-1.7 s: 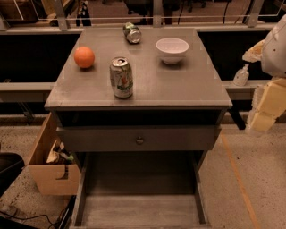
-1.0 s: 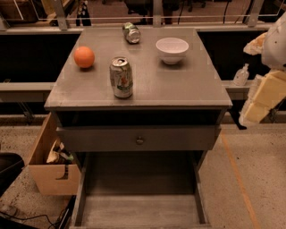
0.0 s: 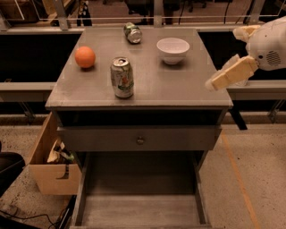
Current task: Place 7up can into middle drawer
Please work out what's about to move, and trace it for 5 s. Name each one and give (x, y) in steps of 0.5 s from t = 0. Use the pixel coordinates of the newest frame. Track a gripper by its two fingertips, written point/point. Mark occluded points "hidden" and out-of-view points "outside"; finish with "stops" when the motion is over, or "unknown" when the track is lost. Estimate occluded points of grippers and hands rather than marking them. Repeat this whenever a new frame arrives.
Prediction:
robot gripper with cream fingers: (207, 86)/(234, 32) (192, 88)/(220, 39) (188, 89)/(217, 41) (167, 95)/(192, 51) (151, 97)/(175, 54) (137, 96)/(161, 53) (124, 95)/(147, 52) (116, 93)/(139, 51) (111, 92)/(131, 51) (105, 86)/(122, 54) (105, 76)/(114, 59)

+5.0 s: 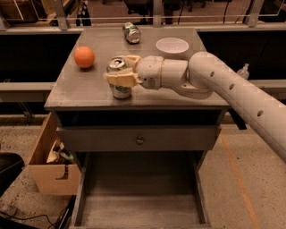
silver 7up can: (119, 78) (119, 78) (121, 76) (125, 80) (130, 95) (137, 118) (145, 141) (146, 149) (150, 172) (151, 184) (148, 187)
robot gripper with cream fingers: (105, 76)/(114, 59) (105, 74)/(114, 59) (107, 73)/(116, 57) (111, 78)/(120, 60) (116, 94)/(124, 73) (124, 118)/(131, 97) (131, 142)/(138, 121) (133, 150)/(140, 129) (137, 174)/(144, 153) (139, 187)/(143, 168) (137, 191)/(140, 172)

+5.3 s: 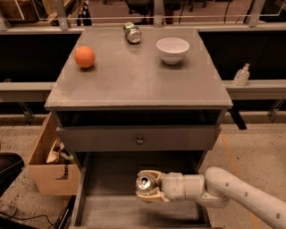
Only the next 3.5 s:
silver 7up can: (146, 188) (143, 191) (139, 194) (135, 197) (130, 199) (128, 199) (127, 199) (126, 202)
robot gripper with cream fingers: (136, 193)/(139, 174) (133, 196)/(135, 177) (131, 199)/(132, 180) (126, 201)/(128, 183) (121, 202)/(123, 185) (119, 203)/(121, 186) (118, 203)/(120, 186) (118, 206)/(119, 188)

